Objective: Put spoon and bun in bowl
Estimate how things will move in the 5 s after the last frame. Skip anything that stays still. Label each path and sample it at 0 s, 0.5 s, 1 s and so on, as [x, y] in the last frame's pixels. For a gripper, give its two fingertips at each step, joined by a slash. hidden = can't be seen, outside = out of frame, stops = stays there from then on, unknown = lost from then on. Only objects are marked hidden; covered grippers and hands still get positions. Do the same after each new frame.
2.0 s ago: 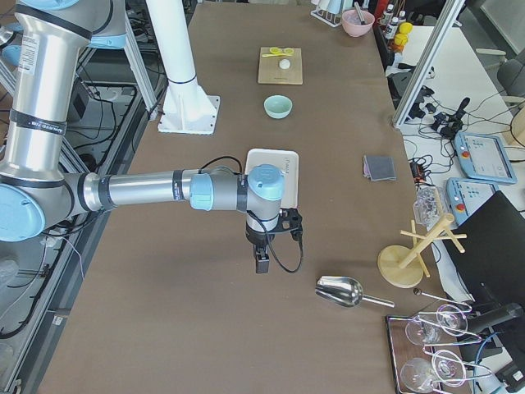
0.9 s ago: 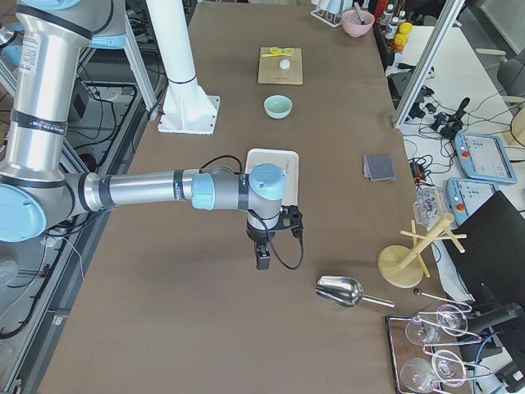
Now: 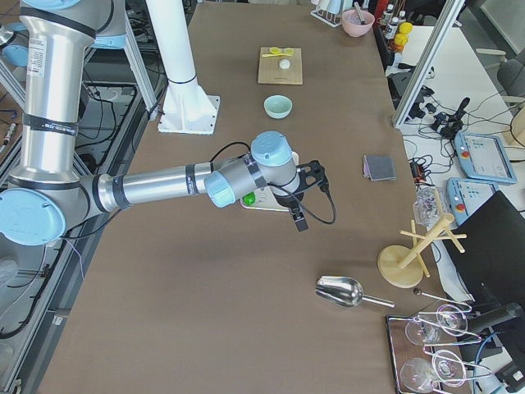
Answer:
white spoon: hidden [267, 171] [267, 171] [267, 171] [267, 171] [267, 171] [269, 151] [272, 128] [275, 110] [277, 108] [279, 106]
robot's left gripper: outside outside [300, 7]/[294, 11] [299, 10]/[293, 14] stops
robot's right gripper: [295, 201]/[304, 226] [302, 173]/[307, 196] [296, 161]/[297, 181] [278, 163]/[278, 179] [273, 169]/[273, 179] [273, 171]/[273, 175] [274, 165]/[275, 168] [276, 134]/[276, 137] [282, 112]/[281, 114] [283, 108]/[281, 110] [284, 106]/[282, 108]

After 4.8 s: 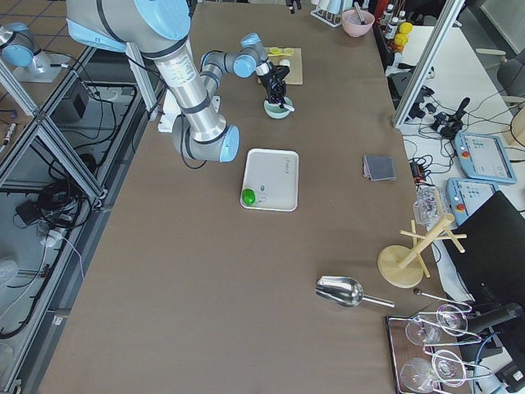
robot's left gripper: [298, 11]/[292, 15] [298, 12]/[292, 16] [298, 12]/[292, 16] [297, 13]/[291, 17] [296, 18]/[290, 21] [296, 30]/[288, 34] [292, 44]/[284, 50] [290, 56]/[281, 63] [288, 62]/[282, 67] [289, 67]/[287, 68] [287, 86]/[286, 87]
robot's right gripper: [285, 106]/[283, 108] [280, 104]/[278, 106] [282, 102]/[279, 106] [292, 95]/[284, 106] [300, 96]/[293, 109] [306, 106]/[305, 121] [308, 126]/[313, 143] [307, 136]/[313, 152] stops

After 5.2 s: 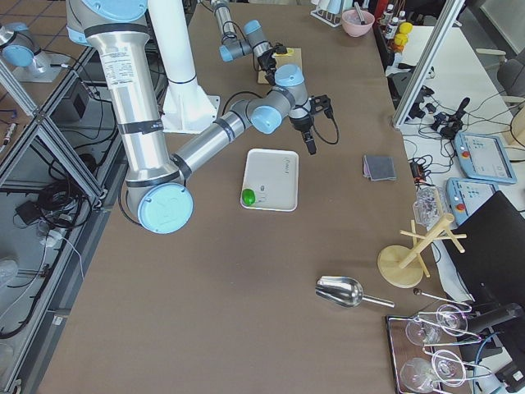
robot's left gripper: [282, 93]/[280, 94] [280, 96]/[275, 97] [282, 90]/[275, 91] [296, 67]/[291, 70] [303, 32]/[295, 37] [303, 3]/[296, 9] outside/[287, 6] outside/[284, 5] stops
robot's right gripper: [307, 136]/[313, 153] [307, 136]/[313, 153] [307, 141]/[313, 158] [302, 173]/[310, 190] [294, 233]/[308, 253] [281, 262]/[293, 289] [269, 258]/[276, 286] [261, 260]/[266, 289] [271, 249]/[271, 276] [271, 247]/[271, 274] [269, 244]/[270, 270]

